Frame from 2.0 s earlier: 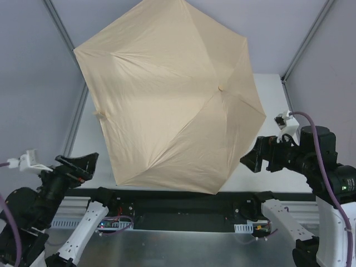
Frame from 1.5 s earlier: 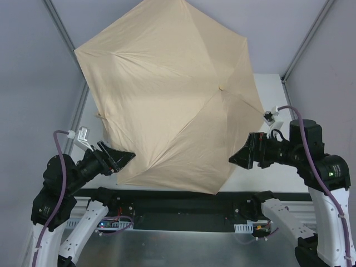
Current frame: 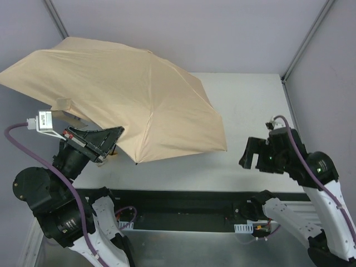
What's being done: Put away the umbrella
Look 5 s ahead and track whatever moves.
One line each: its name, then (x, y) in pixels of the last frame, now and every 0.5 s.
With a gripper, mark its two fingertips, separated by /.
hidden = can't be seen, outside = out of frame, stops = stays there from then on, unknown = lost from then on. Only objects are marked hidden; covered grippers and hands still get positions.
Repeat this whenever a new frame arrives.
beige umbrella with black lining: (126, 97) (124, 97) (123, 96) (121, 105) (127, 113) (140, 109) (153, 100) (150, 97) (153, 96) stops
robot's left gripper: (122, 124)/(123, 124) (117, 111)/(118, 111) (116, 109)/(116, 109) (126, 132)/(133, 134) (120, 157)/(132, 164) (126, 143)/(136, 150) (134, 153)/(140, 161) (116, 126)/(123, 126) (113, 114)/(118, 112) (115, 116)/(119, 112) (118, 120)/(122, 116)
robot's right gripper: (240, 161)/(262, 164) (211, 148)/(219, 157) (213, 120)/(213, 132) (217, 104)/(217, 104) (223, 103)/(223, 103) (246, 89)/(246, 89) (252, 83)/(252, 83) (239, 101)/(252, 112) (234, 160)/(247, 158) (208, 178)/(218, 177) (152, 149)/(169, 147)

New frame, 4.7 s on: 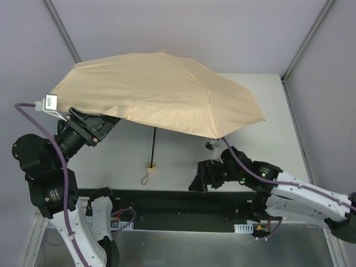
beige umbrella with black lining: (155, 96) (155, 96) (157, 94) (171, 64) (180, 58) (186, 57) (192, 57) (198, 57) (200, 58) (200, 60) (170, 61)
robot's left gripper: (116, 116)/(120, 112) (120, 124)/(123, 120) (125, 140)/(130, 139) (127, 175)/(140, 180) (131, 151)/(138, 147) (121, 128)/(125, 125) (103, 91)/(105, 79) (133, 123)/(141, 117) (171, 130)/(178, 129) (172, 134)/(172, 134) (163, 137)/(164, 137)
robot's right gripper: (189, 187)/(202, 182) (141, 137)/(159, 135) (154, 119)/(158, 120) (156, 111)/(157, 111) (162, 107)/(162, 107) (162, 105)/(162, 105) (169, 109)/(170, 110) (175, 103)/(175, 103) (170, 96)/(171, 97) (162, 106)/(164, 108) (164, 86)/(176, 95)

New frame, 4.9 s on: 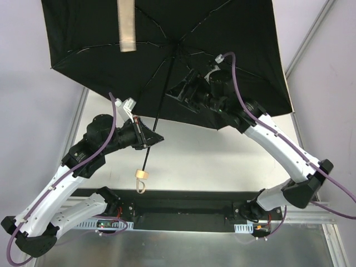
beige umbrella with black lining: (170, 61) (170, 61) (169, 60) (167, 59) (166, 58) (169, 61) (170, 62) (165, 61) (163, 59) (170, 54) (178, 51)
robot's right gripper: (167, 92)/(179, 100) (163, 68)/(179, 79) (171, 61)/(180, 68) (167, 57)/(177, 65) (163, 49)/(175, 61) (174, 46)/(183, 55) (174, 52)/(182, 60) (171, 49)/(177, 56) (168, 52)/(169, 54) (174, 40)/(175, 43) (179, 36)/(180, 38)

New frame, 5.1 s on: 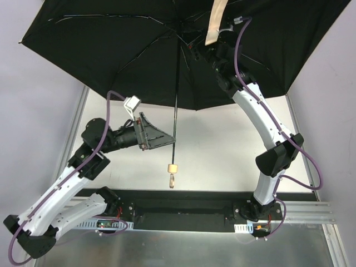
beige umbrella with black lining: (180, 50) (185, 53) (185, 54) (181, 53) (178, 53) (177, 53) (179, 56) (176, 57) (184, 58) stops
robot's left gripper: (174, 140)/(175, 138) (178, 138)/(178, 138) (176, 153)/(176, 153) (170, 138)/(175, 135) (178, 143)/(183, 141) (183, 143)/(183, 143) (182, 147)/(182, 147) (180, 146)/(180, 146) (166, 146)/(166, 146) (163, 150)/(163, 149) (160, 114)/(161, 114)
robot's right gripper: (179, 34)/(180, 36) (180, 37)/(181, 39) (189, 56)/(190, 58) (179, 55)/(180, 57) (176, 45)/(178, 46) (172, 42)/(174, 44) (170, 45)/(176, 54) (170, 51)/(171, 52) (180, 57)/(181, 59) (173, 60)/(174, 62) (144, 72)/(163, 80)

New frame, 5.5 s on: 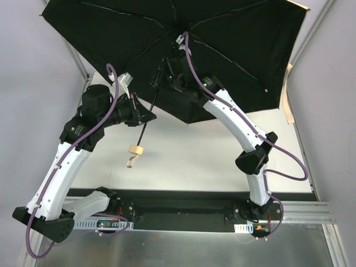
beige umbrella with black lining: (181, 55) (156, 48) (157, 40) (188, 51) (194, 57) (195, 58) (193, 58) (191, 57) (189, 60) (185, 67) (182, 73)
robot's left gripper: (157, 115)/(157, 115) (153, 129)/(162, 128) (162, 133)/(165, 132) (165, 135)/(166, 135) (167, 138)/(168, 139) (168, 143)/(169, 143) (169, 146)/(170, 147) (173, 149)/(174, 149) (169, 149)/(170, 149) (161, 156)/(163, 156) (164, 130)/(178, 132)
robot's right gripper: (153, 80)/(157, 81) (146, 81)/(147, 81) (143, 70)/(143, 71) (158, 63)/(173, 71) (189, 57)/(206, 69) (188, 52)/(200, 59) (189, 53)/(202, 58) (192, 52)/(194, 52) (190, 56)/(194, 58) (186, 50)/(188, 52) (166, 71)/(167, 73)

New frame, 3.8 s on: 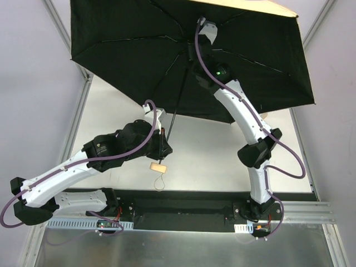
beige umbrella with black lining: (190, 58) (187, 64) (184, 70) (180, 76) (179, 87) (178, 92) (174, 84) (170, 77) (177, 69) (187, 62) (199, 55)
robot's left gripper: (172, 149)/(173, 149) (162, 153)/(163, 154) (162, 134)/(174, 137) (179, 135)/(188, 137) (183, 136)/(187, 137) (180, 138)/(181, 138) (178, 133)/(179, 133) (174, 128)/(175, 128) (174, 123)/(175, 123) (166, 150)/(174, 152) (170, 146)/(170, 146)
robot's right gripper: (188, 55)/(192, 55) (190, 53)/(193, 55) (169, 68)/(171, 69) (165, 70)/(166, 71) (159, 73)/(160, 74) (164, 73)/(171, 79) (159, 70)/(162, 72) (158, 68)/(159, 68) (173, 75)/(174, 76) (182, 59)/(183, 60) (186, 56)/(187, 57)

